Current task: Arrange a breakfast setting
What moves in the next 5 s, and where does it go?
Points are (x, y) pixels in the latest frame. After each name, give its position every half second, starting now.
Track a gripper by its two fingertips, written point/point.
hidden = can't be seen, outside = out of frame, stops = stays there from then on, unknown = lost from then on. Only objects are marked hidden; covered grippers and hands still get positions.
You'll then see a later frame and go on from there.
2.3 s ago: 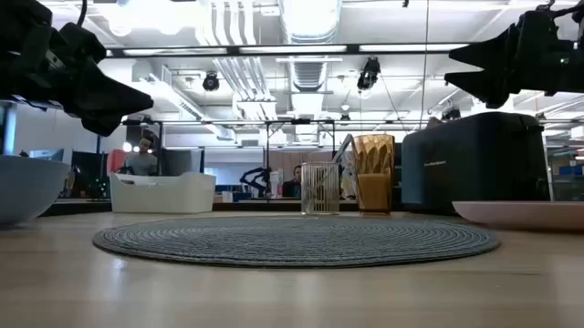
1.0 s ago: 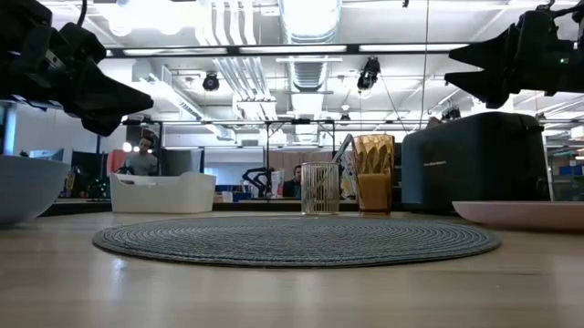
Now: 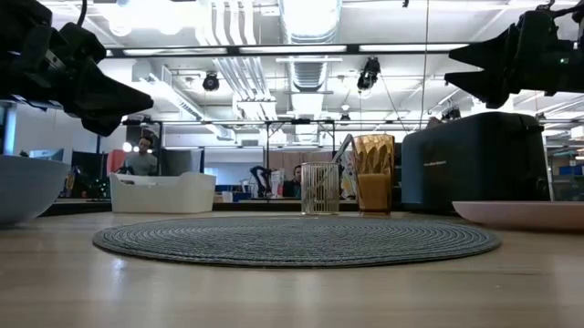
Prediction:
robot's left gripper: (151, 105)/(150, 102) (151, 105)/(150, 102) (151, 105)/(150, 102) (151, 105)/(150, 102) (151, 105)/(150, 102) (152, 105)/(150, 103) (152, 103)/(151, 99) (164, 66)/(163, 61) (187, 31)/(186, 28) (206, 48)/(207, 45) (206, 79)/(210, 76)

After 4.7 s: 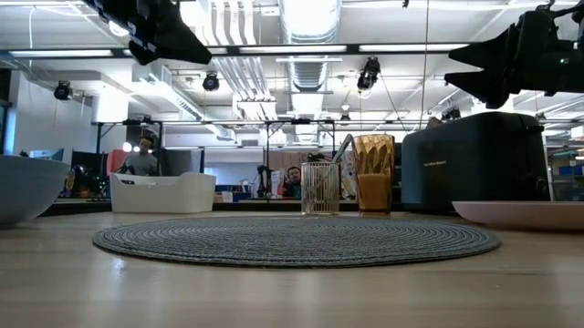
white plastic basket: (163, 193) (163, 193) (163, 193) (163, 193) (163, 193) (163, 193) (169, 189) (197, 170) (226, 151) (252, 156) (278, 170)
round gray woven placemat: (297, 241) (297, 241) (297, 241) (297, 241) (297, 241) (297, 241) (297, 241) (297, 241) (297, 241) (309, 242) (334, 246)
robot's left gripper: (210, 64)/(211, 61) (204, 80)/(210, 77) (203, 92)/(210, 91) (191, 150)/(198, 150) (196, 166)/(201, 170) (192, 181)/(199, 185) (185, 196)/(187, 198) (191, 192)/(191, 192) (230, 146)/(230, 146) (239, 150)/(239, 150) (265, 181)/(265, 181)
robot's right gripper: (443, 72)/(440, 88) (443, 72)/(440, 89) (443, 72)/(440, 89) (443, 72)/(440, 89) (443, 72)/(440, 89) (443, 72)/(440, 89) (443, 72)/(440, 89) (443, 72)/(440, 89) (443, 72)/(440, 89) (444, 58)/(441, 77) (443, 56)/(439, 83)

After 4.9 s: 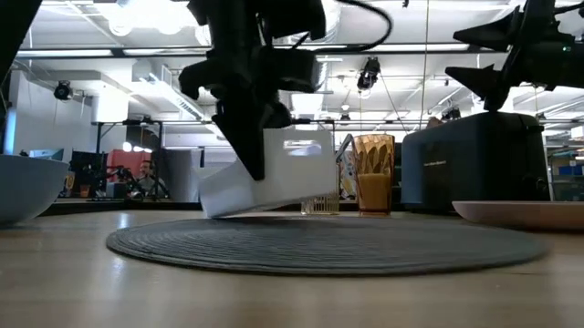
white plastic basket: (272, 173) (304, 157) (322, 163) (328, 185) stops
round gray woven placemat: (327, 244) (362, 253) (377, 258) stops
robot's left gripper: (260, 180)/(260, 180) (278, 166)/(278, 166) (315, 172)/(315, 172) (311, 175)/(308, 175) (295, 167)/(281, 164) (294, 106)/(286, 108) (273, 20)/(272, 15) outside outside outside outside
robot's right gripper: (444, 54)/(440, 82) (447, 37)/(440, 71) (444, 42)/(440, 76) (444, 44)/(441, 79) (441, 46)/(443, 82) (444, 53)/(452, 88) (438, 41)/(440, 89) (432, 3)/(423, 52) (400, 27)/(400, 79) (427, 28)/(403, 77) (428, 65)/(381, 94)

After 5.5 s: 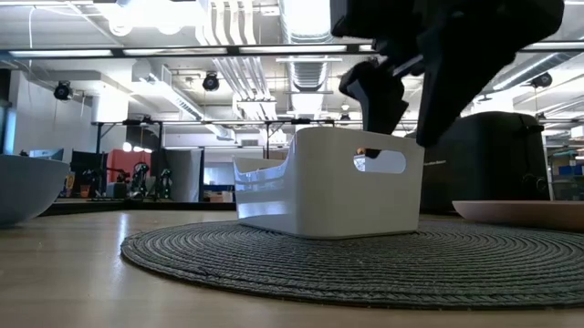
white plastic basket: (328, 185) (328, 185) (378, 170) (441, 151) (503, 131) hidden hidden hidden hidden hidden hidden
robot's right gripper: (424, 144)/(377, 157) (418, 152)/(396, 157) (394, 166)/(391, 166) (402, 153)/(402, 153) outside outside outside stops

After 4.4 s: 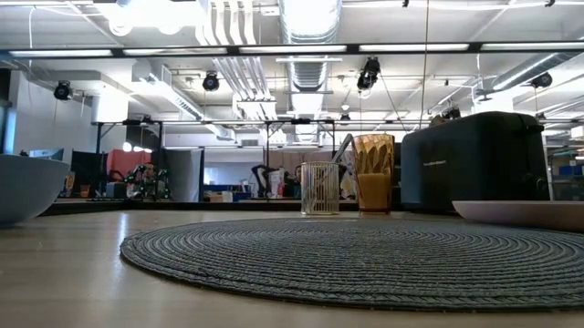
robot's right gripper: outside outside outside outside outside outside outside (544, 18)/(530, 32) (550, 80)/(535, 87) stops

